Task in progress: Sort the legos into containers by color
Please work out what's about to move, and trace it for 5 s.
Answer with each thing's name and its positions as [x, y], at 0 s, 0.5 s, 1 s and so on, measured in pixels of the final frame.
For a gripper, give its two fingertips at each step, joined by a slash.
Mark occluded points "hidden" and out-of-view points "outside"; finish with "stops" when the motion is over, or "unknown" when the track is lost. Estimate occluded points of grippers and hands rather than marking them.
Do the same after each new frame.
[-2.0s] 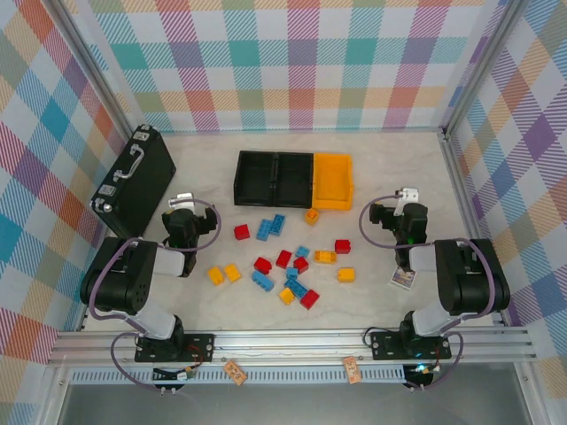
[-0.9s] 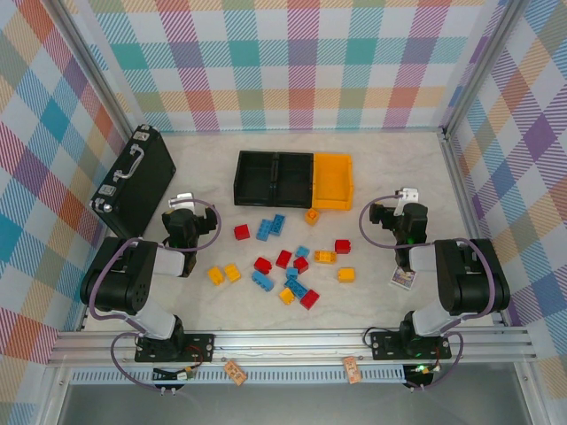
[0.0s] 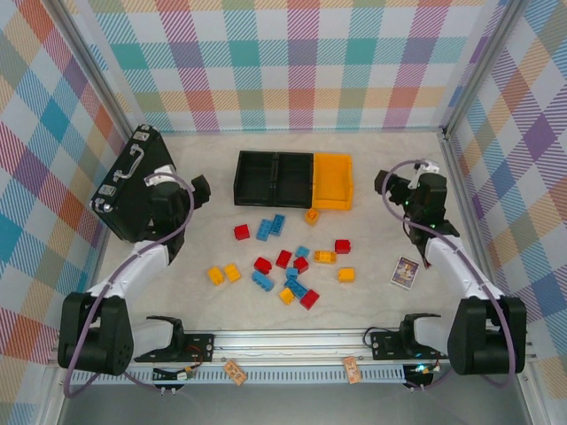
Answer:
red lego brick: [342, 246] [342, 246] [342, 246] [342, 246] [342, 246] [338, 226] [331, 194] [331, 192] [331, 190] [329, 188] [328, 186]
robot's left gripper: [167, 191]/[197, 179] [204, 213]/[220, 206] [240, 243]/[256, 239] [251, 251]/[267, 248] [254, 255]/[270, 253] [256, 253]/[272, 251] [254, 247]/[270, 244] [249, 247]/[265, 244] [248, 247]/[264, 243] [245, 247]/[261, 243] [241, 248]/[258, 243]
robot's right gripper: [384, 174]/[412, 184] [370, 196]/[386, 206] [341, 230]/[361, 236] [335, 238]/[355, 242] [335, 242]/[350, 244] [334, 227]/[346, 228] [327, 186]/[338, 187] [326, 186]/[337, 188] [325, 186]/[338, 188] [324, 180]/[339, 183] [331, 191]/[348, 194]

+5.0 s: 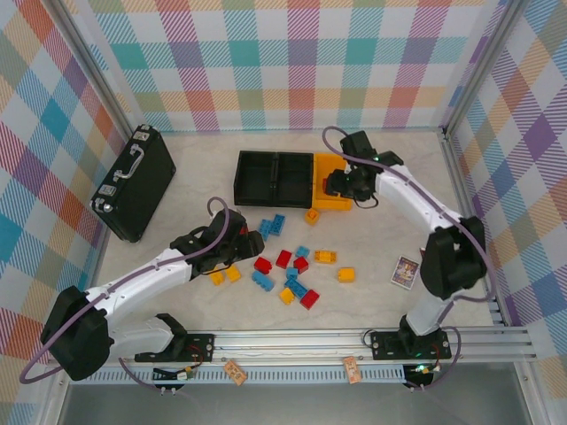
long yellow lego brick: [325, 257] [325, 257] [325, 257] [327, 256] [321, 233] [300, 200] [291, 186] [291, 186] [291, 189] stops
robot's left gripper: [241, 248]/[258, 243] [243, 253]/[261, 249] [245, 258]/[261, 254] [244, 260]/[261, 255] [245, 260]/[261, 255] [243, 255]/[260, 250] [238, 254]/[255, 249] stops
robot's right gripper: [331, 191]/[348, 194] [326, 232]/[345, 235] [314, 251]/[336, 253] [317, 257]/[336, 258] [313, 240]/[331, 240] [285, 190]/[303, 189] [284, 185]/[301, 185] [284, 186]/[301, 185] [282, 185]/[303, 184] [283, 185]/[303, 184] [295, 196]/[315, 196]

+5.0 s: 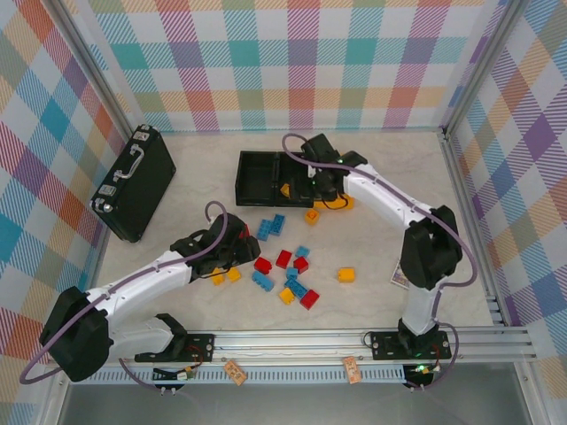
long blue lego brick: [277, 225] [277, 225] [277, 225] [278, 225] [280, 226] [281, 227] [280, 227] [269, 210] [253, 185] stops
robot's left gripper: [240, 253]/[255, 248] [250, 239]/[267, 237] [268, 221]/[285, 221] [273, 217]/[290, 218] [279, 220]/[291, 222] [281, 224]/[291, 225] [281, 224]/[289, 225] [274, 210]/[283, 212] [248, 176]/[257, 176] [253, 180]/[261, 180] [250, 180]/[263, 180]
robot's right gripper: [295, 196]/[315, 196] [313, 228]/[333, 229] [320, 240]/[339, 242] [321, 242]/[340, 244] [321, 242]/[341, 244] [322, 242]/[342, 244] [322, 241]/[341, 244] [313, 235]/[331, 238] [308, 230]/[325, 232] stops

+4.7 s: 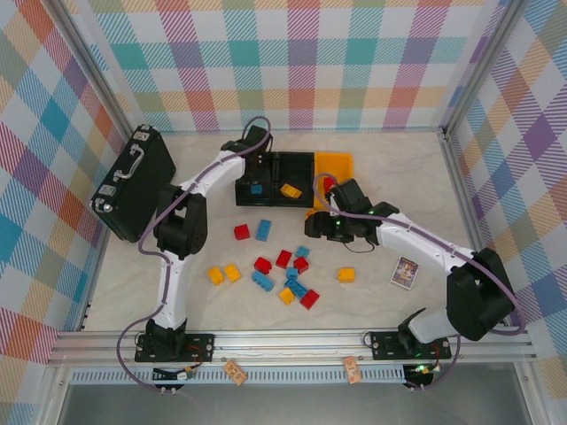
small yellow lego brick: [311, 216] [311, 216] [311, 216] [311, 216] [311, 216] [315, 219] [311, 208] [305, 197] [300, 191] [298, 188] [298, 187]
robot's left gripper: [251, 180]/[262, 180] [249, 183]/[262, 182] [251, 195]/[265, 193] [246, 225]/[260, 223] [240, 239]/[254, 235] [244, 240]/[258, 236] stops
robot's right gripper: [307, 230]/[325, 233] [308, 227]/[327, 229] [321, 228]/[341, 231] [317, 228]/[338, 231] [304, 214]/[325, 219] [308, 215]/[320, 218] [311, 213]/[321, 215] [293, 184]/[302, 184] [293, 182]/[302, 181] [291, 182]/[305, 181] [294, 178]/[310, 176]

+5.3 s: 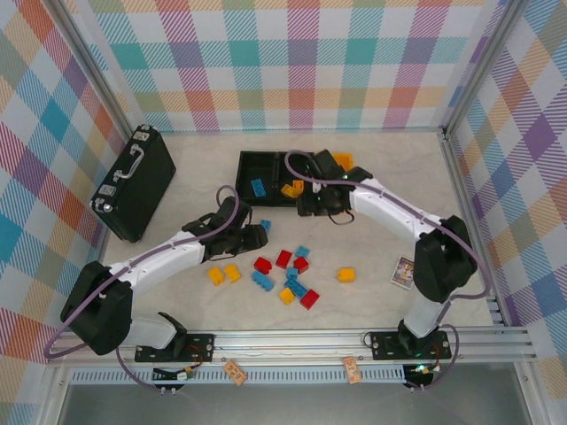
red lego brick: [300, 265] [300, 265] [302, 265] [309, 252] [321, 221] [331, 189] [328, 189] stops
robot's left gripper: [249, 242]/[263, 238] [245, 257]/[258, 253] [245, 257]/[259, 252] [246, 256]/[260, 251] [255, 249]/[268, 244] [273, 246]/[287, 243] [273, 245]/[287, 242] [273, 247]/[287, 244] [270, 245]/[284, 242] [274, 248]/[288, 246] [287, 263]/[301, 264]
robot's right gripper: [303, 210]/[319, 208] [296, 257]/[313, 253] [293, 265]/[308, 260] [299, 260]/[308, 258] [313, 234]/[322, 233] [328, 186]/[336, 187] [324, 185]/[333, 186] [319, 179]/[334, 181] [326, 189]/[340, 191] [335, 232]/[356, 235] [336, 270]/[358, 272]

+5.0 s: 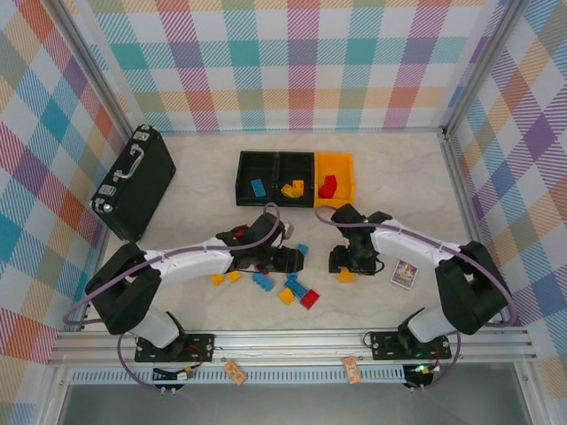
square yellow lego brick: [346, 274] [336, 252] [326, 230] [303, 187] [292, 171] stops
robot's left gripper: [287, 264]/[301, 264] [287, 265]/[301, 265] [277, 260]/[292, 260] [268, 257]/[283, 256] [265, 258]/[280, 256] [264, 257]/[280, 256] [264, 257]/[279, 255] [260, 255]/[276, 254] [246, 255]/[262, 251] [243, 254]/[259, 250] [254, 236]/[270, 234]
robot's right gripper: [337, 271]/[358, 272] [339, 273]/[351, 273] [323, 233]/[335, 234] [298, 182]/[308, 182] [286, 167]/[296, 168] [283, 169]/[294, 170] [282, 172]/[295, 173] [282, 172]/[297, 173] [290, 164]/[306, 165] [300, 219]/[317, 218] [310, 243]/[327, 243]

